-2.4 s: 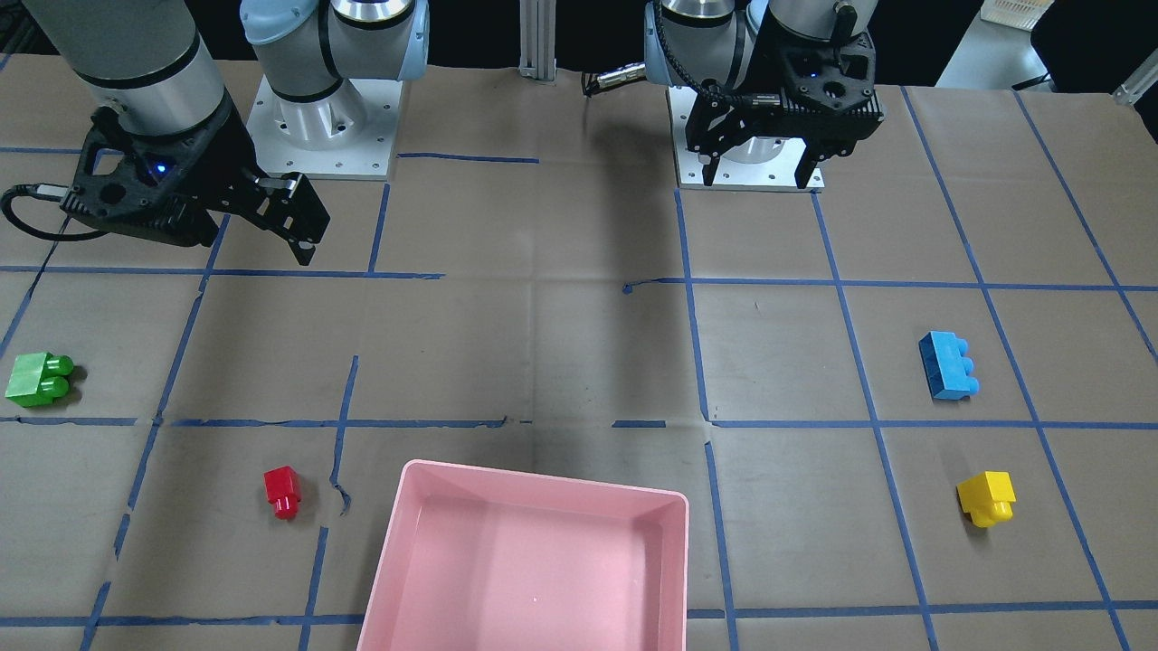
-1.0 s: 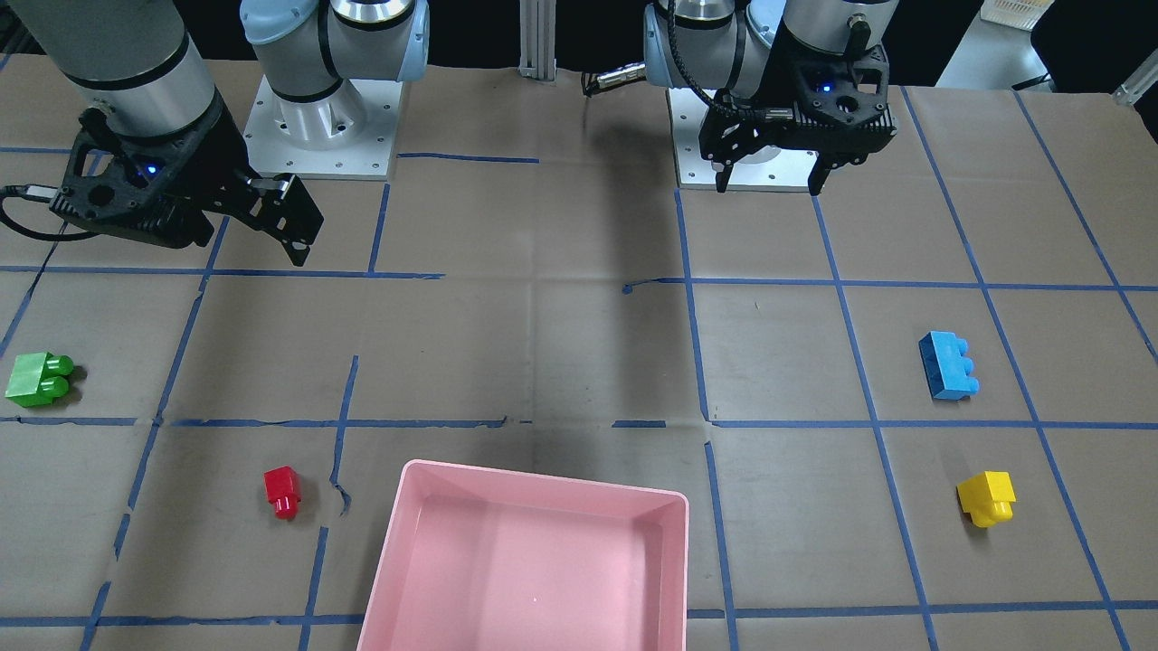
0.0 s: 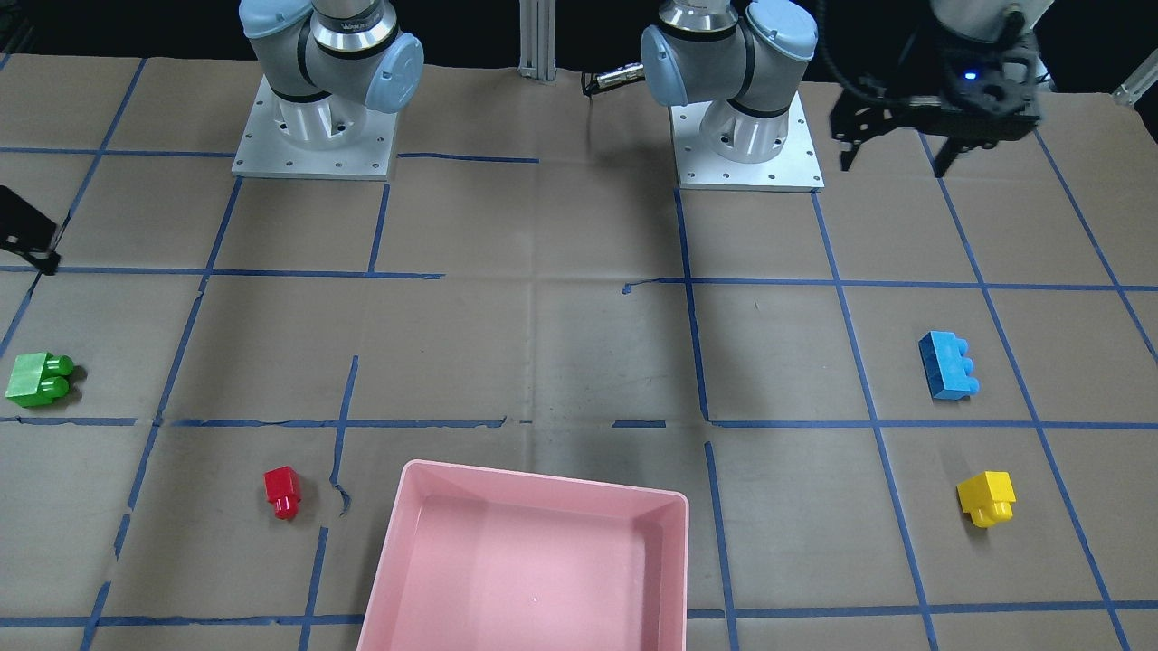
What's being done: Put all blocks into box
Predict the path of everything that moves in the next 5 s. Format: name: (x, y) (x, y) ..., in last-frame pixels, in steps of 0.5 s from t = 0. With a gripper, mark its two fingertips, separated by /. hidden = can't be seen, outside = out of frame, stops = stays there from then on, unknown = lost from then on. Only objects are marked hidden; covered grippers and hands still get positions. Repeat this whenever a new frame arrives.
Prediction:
robot's left gripper: (910, 180)/(826, 173) (1034, 206)/(958, 198) (1062, 284)/(996, 275) (1041, 341)/(981, 335) (1008, 360)/(952, 358) (991, 377)/(936, 375) (991, 380)/(935, 378) (985, 382)/(930, 379) (973, 382)/(922, 379) (960, 384)/(925, 382) (971, 393)/(934, 392)
robot's right gripper: (57, 268)/outside outside outside (52, 345)/outside (69, 366)/(0, 372) (72, 372)/(4, 378) (69, 374)/(12, 379) (62, 375)/(17, 379) (47, 379)/(1, 383) outside outside

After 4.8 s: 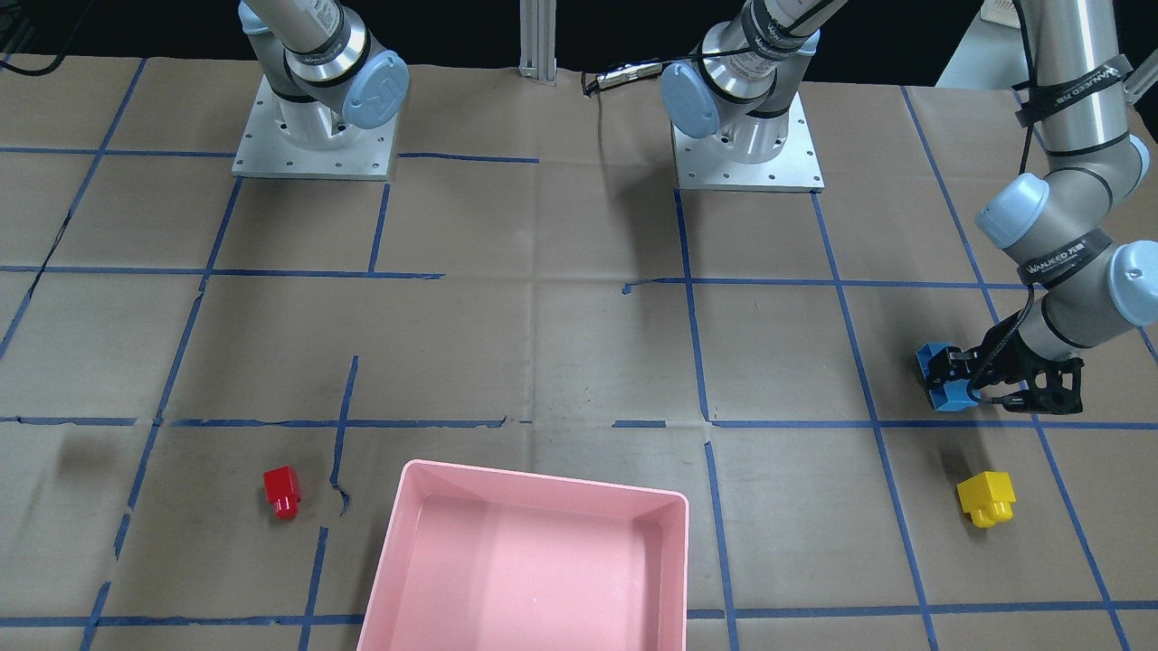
green block: hidden hidden (74, 378) (84, 380) (101, 383) (137, 395) (248, 442) (359, 489) (434, 525) (468, 549) (475, 554)
blue block: (948, 376) (946, 397) (811, 453) (708, 515) (627, 580) (563, 631) stops
robot's left gripper: (965, 388)/(929, 387) (969, 404)/(930, 404) (873, 439)/(832, 445) (716, 534)/(673, 551) (624, 625)/outside (618, 601)/(552, 644) (695, 567)/(628, 602) (874, 516)/(803, 532) (1049, 461)/(977, 458) (1083, 448)/(1013, 441) (1055, 467)/(989, 465)
robot's right gripper: outside outside (77, 365)/(17, 358) (157, 376)/(101, 364) (166, 379)/(109, 367) (166, 380)/(110, 368) (227, 411)/(169, 400) (399, 478)/(344, 466) (489, 539)/(438, 528) (504, 545)/(428, 531) (470, 513)/(387, 497)

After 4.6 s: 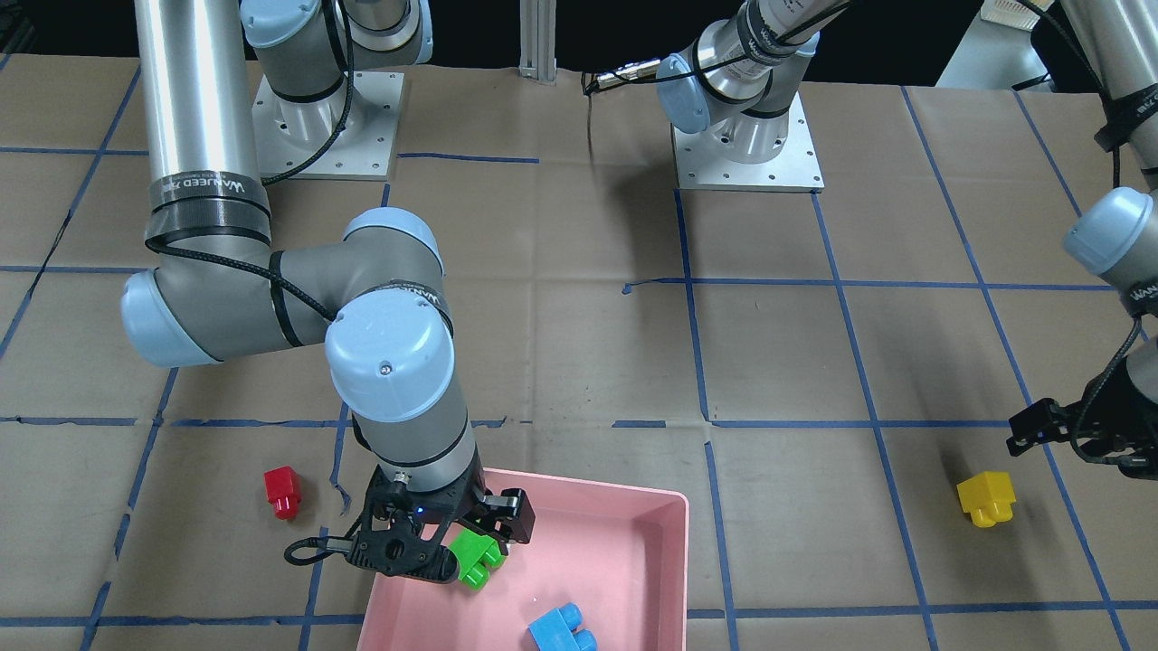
yellow block: (986, 497) (986, 497) (986, 497) (991, 503) (998, 513) (877, 547) (740, 585) (625, 614) (629, 595) (633, 579) (633, 579)
red block: (282, 492) (282, 492) (282, 492) (282, 492) (282, 492) (283, 493) (283, 494) (283, 496) (277, 501) (268, 505) (238, 507)
robot's left gripper: (1079, 452)/(1010, 446) (1044, 471)/(980, 470) (1017, 477)/(958, 479) (1009, 482)/(962, 483) (1001, 488)/(978, 490) (928, 515)/(905, 521) (735, 542)/(711, 554) (626, 585)/(598, 600) (662, 564)/(599, 593) (742, 519)/(663, 541) (768, 462)/(682, 474)
robot's right gripper: (502, 543)/(423, 528) (445, 496)/(359, 480) (342, 451)/(251, 441) (304, 420)/(217, 421) (314, 440)/(232, 456) (326, 485)/(249, 504) (323, 497)/(249, 514) (320, 501)/(259, 513) (303, 508)/(277, 513) (290, 517)/(264, 521) (248, 524)/(219, 527)

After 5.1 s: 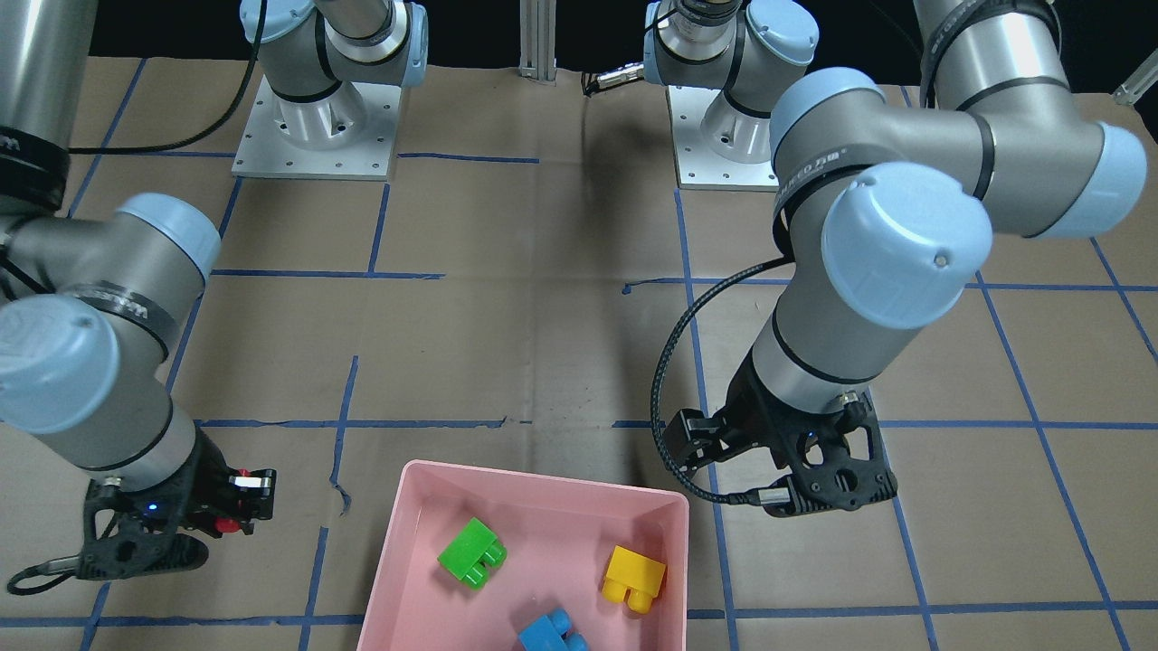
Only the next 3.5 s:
red block: (230, 508) hidden hidden hidden (469, 647) stops
robot's left gripper: (774, 446)/(687, 455) (829, 345)/(737, 348) (814, 240)/(725, 241) (814, 190)/(731, 189) (821, 191)/(736, 189) (816, 201)/(732, 197) stops
robot's right gripper: (238, 524)/(207, 527) (298, 549)/(265, 548) (441, 584)/(412, 579) (470, 592)/(428, 585) (469, 563)/(379, 547) (364, 433)/(264, 421) (293, 280)/(192, 270) (311, 236)/(218, 226)

